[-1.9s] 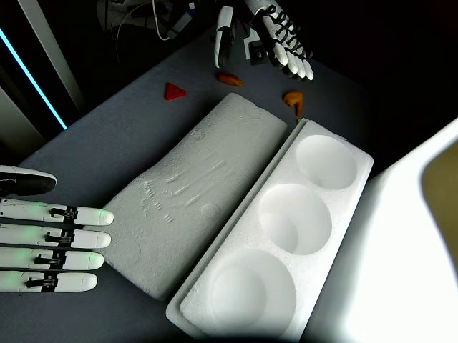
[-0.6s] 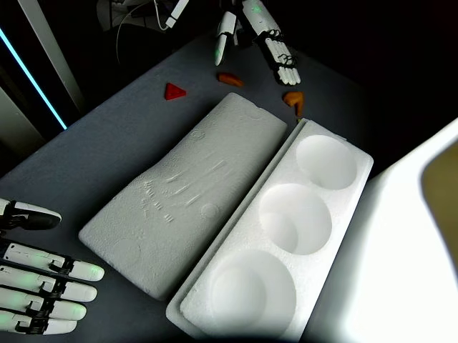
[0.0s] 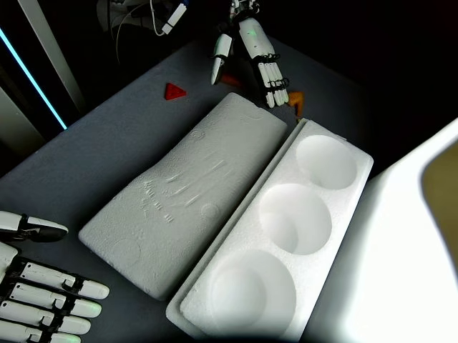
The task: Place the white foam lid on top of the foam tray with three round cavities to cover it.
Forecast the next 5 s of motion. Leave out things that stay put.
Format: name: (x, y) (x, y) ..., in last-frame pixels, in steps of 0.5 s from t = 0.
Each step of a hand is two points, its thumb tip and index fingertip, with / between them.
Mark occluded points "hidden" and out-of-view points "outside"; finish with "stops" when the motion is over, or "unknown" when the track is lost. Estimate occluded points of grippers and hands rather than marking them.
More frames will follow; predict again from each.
white foam lid: (189, 194) (189, 194) (190, 196) (188, 196) (177, 181) (176, 170) (202, 186) (243, 204) (269, 220) (280, 225) (282, 229)
left robot hand: (68, 232)/(109, 292) (78, 237)/(118, 298) (88, 233)/(129, 295) (93, 231)/(132, 291) (76, 209)/(118, 272) (60, 192)/(101, 270) (74, 207)/(120, 307) (115, 232)/(168, 342) (149, 258)/(202, 342) (159, 264)/(215, 342) (165, 270)/(221, 342)
right robot hand: (213, 84)/(271, 107) (214, 88)/(272, 111) (212, 94)/(271, 115) (212, 96)/(269, 115) (207, 81)/(266, 98) (213, 61)/(278, 70) (235, 62)/(309, 59) (264, 77)/(347, 69) (278, 88)/(364, 81) (290, 88)/(377, 82) (290, 93)/(376, 88)

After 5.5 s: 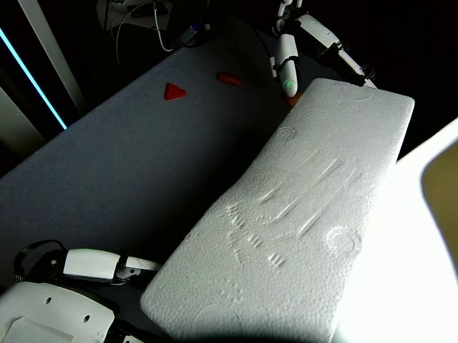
white foam lid: (283, 233) (281, 233) (279, 232) (278, 232) (278, 234) (279, 235) (284, 237) (289, 239) (291, 240) (287, 239) (280, 236)
left robot hand: (170, 274)/(225, 342) (172, 274)/(227, 342) (174, 274)/(229, 342) (175, 274)/(230, 342) (172, 278)/(227, 342) (170, 282)/(226, 342) (173, 288)/(230, 342) (176, 292)/(234, 342) (178, 293)/(236, 342) (173, 294)/(233, 342) (158, 291)/(217, 342)
right robot hand: (291, 96)/(374, 94) (287, 99)/(368, 96) (283, 101)/(363, 99) (280, 104)/(357, 101) (279, 108)/(354, 103) (279, 111)/(353, 104) (282, 113)/(354, 104) (284, 115)/(357, 104) (285, 116)/(359, 104) (280, 116)/(355, 105) (272, 118)/(342, 109)

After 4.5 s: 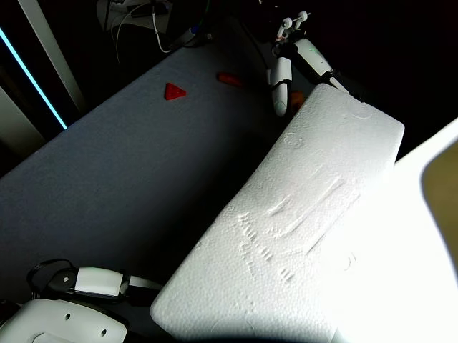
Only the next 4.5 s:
left robot hand: (173, 294)/(233, 342) (158, 291)/(217, 342) (131, 301)/(183, 342) (129, 287)/(178, 342) (130, 277)/(181, 342) (126, 272)/(181, 342) (104, 254)/(160, 323) (61, 216)/(112, 273) (51, 185)/(104, 223) (64, 157)/(123, 173)
right robot hand: (280, 116)/(355, 105) (272, 118)/(342, 109) (269, 112)/(336, 100) (269, 103)/(337, 89) (268, 100)/(337, 86) (263, 102)/(330, 89) (251, 96)/(316, 88) (230, 75)/(297, 79) (207, 65)/(272, 80) (181, 62)/(243, 87)

